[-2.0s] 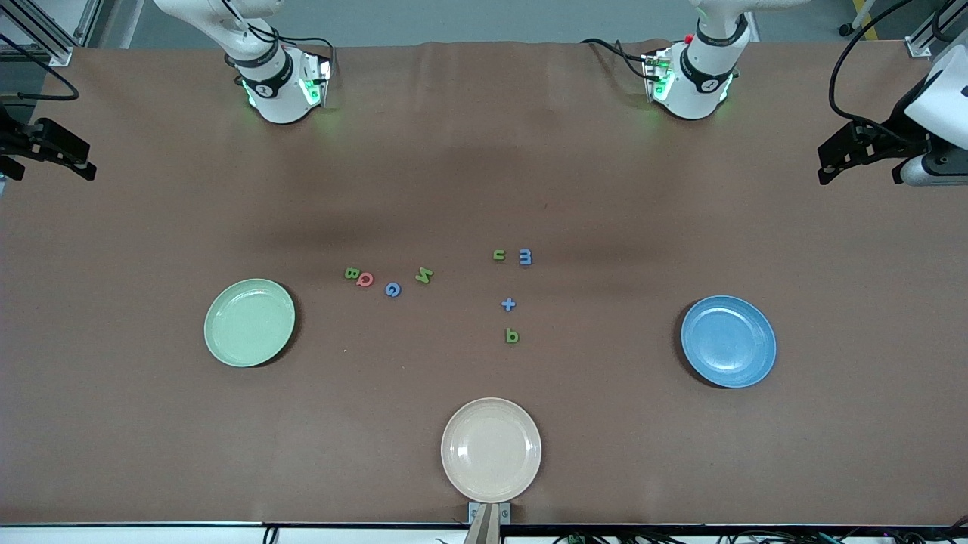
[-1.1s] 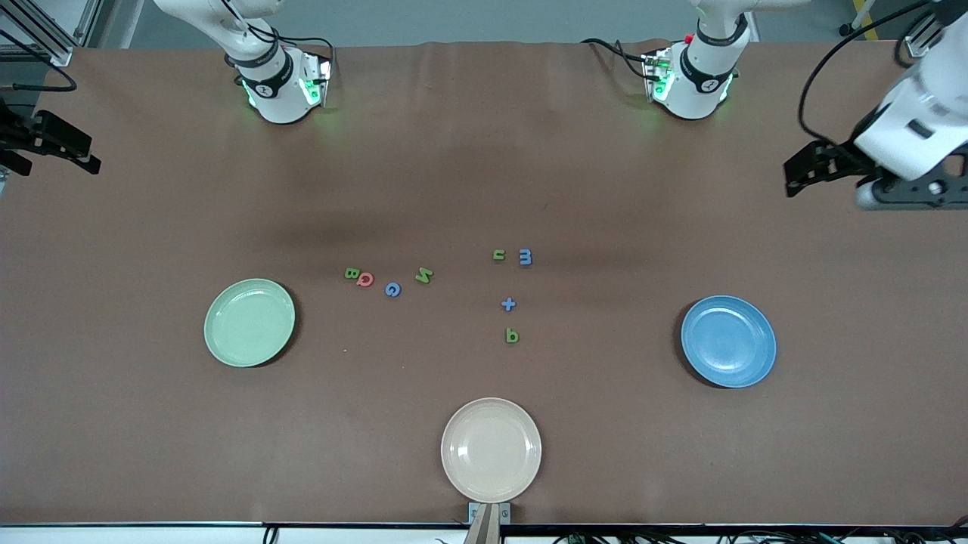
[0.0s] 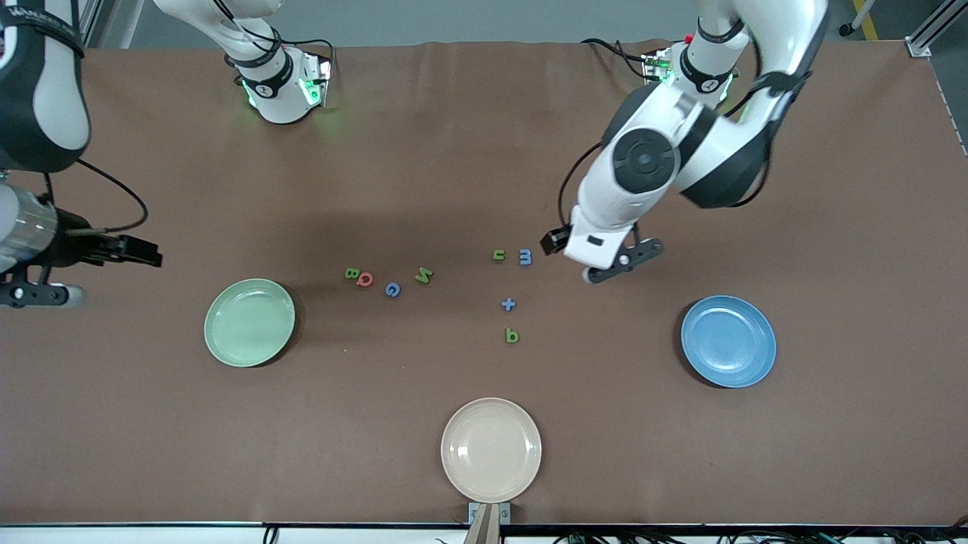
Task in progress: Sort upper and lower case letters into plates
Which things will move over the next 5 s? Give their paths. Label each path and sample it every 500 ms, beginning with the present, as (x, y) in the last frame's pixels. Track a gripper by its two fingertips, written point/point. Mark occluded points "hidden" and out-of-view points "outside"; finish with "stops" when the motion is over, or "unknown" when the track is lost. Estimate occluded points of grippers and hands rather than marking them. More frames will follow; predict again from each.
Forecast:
robot's left gripper: (556, 249)/(599, 229) (516, 260)/(552, 243) (506, 263)/(536, 251) (512, 263)/(538, 252) (514, 262)/(537, 254) (519, 261)/(530, 257) (543, 287)/(554, 283) (673, 325)/(686, 320) (737, 330)/(749, 325) (732, 339)/(754, 329) (681, 337)/(718, 316)
robot's right gripper: (108, 260)/(160, 261) (274, 264)/(318, 280) (373, 269)/(411, 285) (403, 276)/(437, 289) (411, 273)/(443, 285) (416, 275)/(437, 283) (408, 280)/(421, 285) (292, 296)/(307, 299) (236, 304)/(250, 306) (249, 302)/(262, 303) (233, 300)/(267, 303)

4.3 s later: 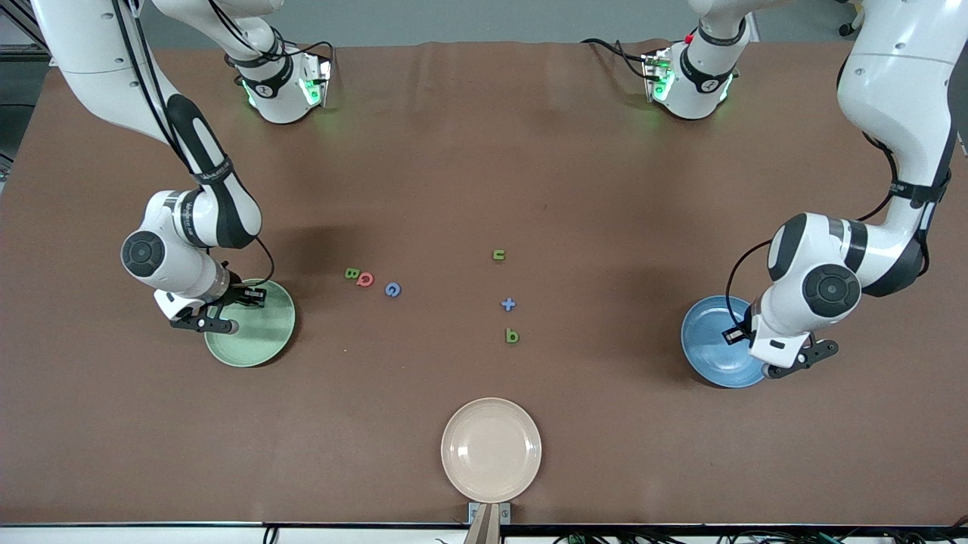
robot's left gripper: (738, 336)/(750, 330) (714, 341)/(750, 324) (607, 326)/(642, 304) (524, 323)/(555, 297) (492, 321)/(516, 297) (496, 317)/(513, 300) (509, 316)/(517, 307) (592, 341)/(599, 330) (693, 335)/(702, 325) (728, 334)/(740, 321) (700, 347)/(726, 317)
robot's right gripper: (249, 302)/(262, 303) (242, 302)/(266, 304) (241, 294)/(279, 302) (336, 277)/(372, 291) (377, 280)/(407, 293) (385, 283)/(409, 293) (392, 287)/(404, 292) (346, 294)/(359, 299) (250, 312)/(264, 315) (255, 313)/(269, 315) (250, 311)/(274, 316)

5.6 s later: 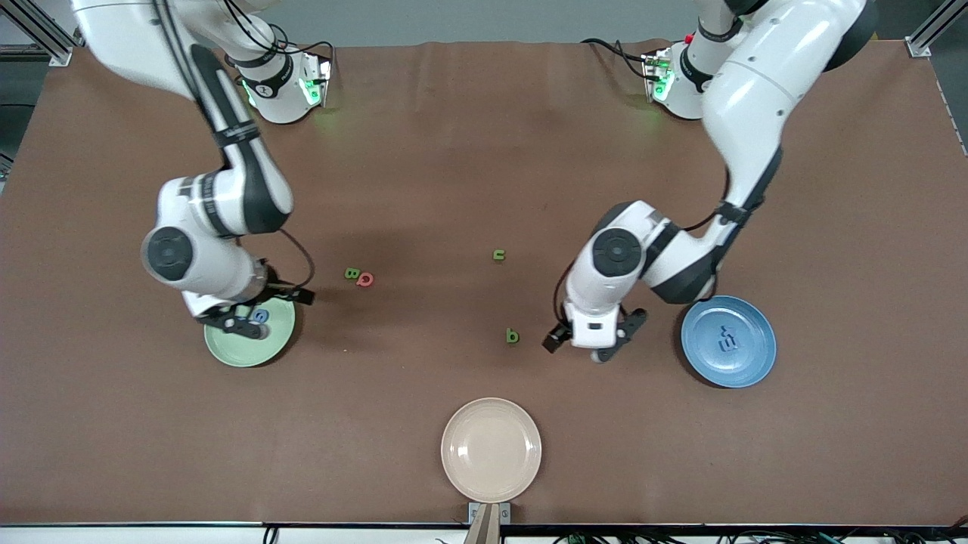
green lowercase letter b: (513, 335) hidden hidden hidden hidden hidden hidden hidden hidden hidden (728, 317)
robot's left gripper: (555, 346)/(582, 319) (508, 340)/(540, 325) (498, 340)/(521, 332) (499, 338)/(519, 331) (505, 337)/(520, 331) (523, 346)/(534, 341) (635, 336)/(646, 330) (728, 321)/(739, 317) (727, 327)/(751, 316) (656, 316)/(691, 295) (527, 288)/(558, 265)
robot's right gripper: (269, 288)/(308, 299) (341, 275)/(378, 288) (339, 279)/(376, 287) (327, 290)/(364, 280) (322, 299)/(354, 279) (332, 298)/(360, 271) (333, 299)/(354, 267) (339, 296)/(356, 265) (340, 291)/(356, 262) (343, 290)/(357, 263) (348, 285)/(353, 275)

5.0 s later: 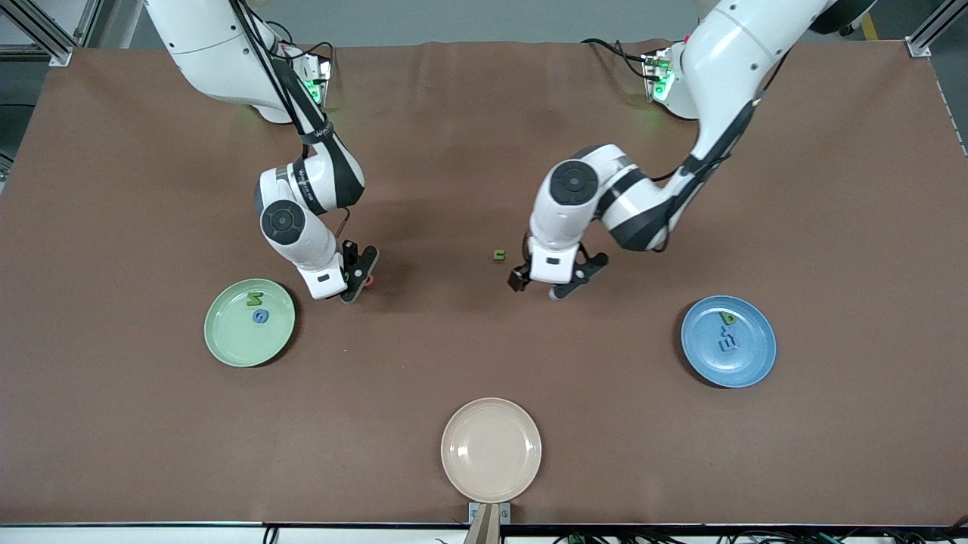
green letter u: (499, 255) hidden hidden hidden hidden hidden hidden (697, 345) stops
robot's left gripper: (520, 288)/(550, 264) (497, 274)/(512, 247) (497, 265)/(506, 242) (498, 258)/(503, 247) (512, 284)/(518, 273) (595, 321)/(603, 309) (684, 335)/(694, 324) (711, 337)/(723, 322) (714, 355)/(741, 321) (768, 333)/(809, 298) (829, 281)/(890, 257)
robot's right gripper: (348, 285)/(353, 275) (314, 294)/(320, 283) (222, 330)/(229, 319) (221, 336)/(228, 326) (215, 339)/(239, 309) (270, 308)/(308, 293) (344, 281)/(382, 292) (356, 271)/(389, 287) (357, 274)/(382, 286) (360, 273)/(373, 279) (293, 294)/(307, 298)

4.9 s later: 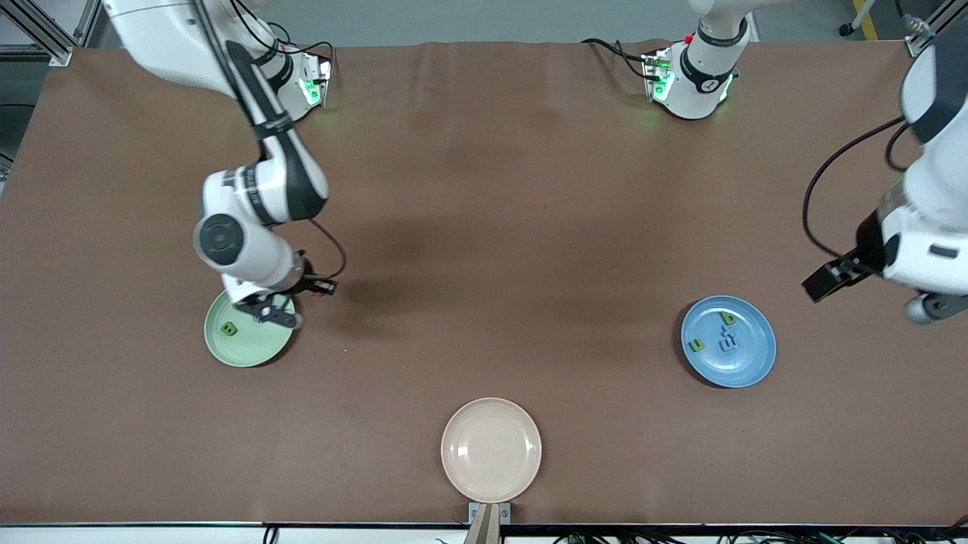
red letter Q: hidden (239, 314) (240, 326) (250, 335) stops
robot's left gripper: (816, 295)/(872, 268) (857, 216)/(928, 206) (870, 170)/(944, 167) (870, 162)/(945, 160) (871, 161)/(946, 159) (875, 160)/(950, 157) (877, 159)/(952, 156) stops
robot's right gripper: (312, 286)/(327, 291) (237, 308)/(252, 311) (239, 324)/(254, 326) (238, 332)/(259, 335) (221, 335)/(261, 340) (146, 303)/(196, 305) (84, 293)/(138, 296) (71, 276)/(127, 278) (47, 246)/(107, 249) (23, 207)/(86, 210) (8, 179)/(73, 181)

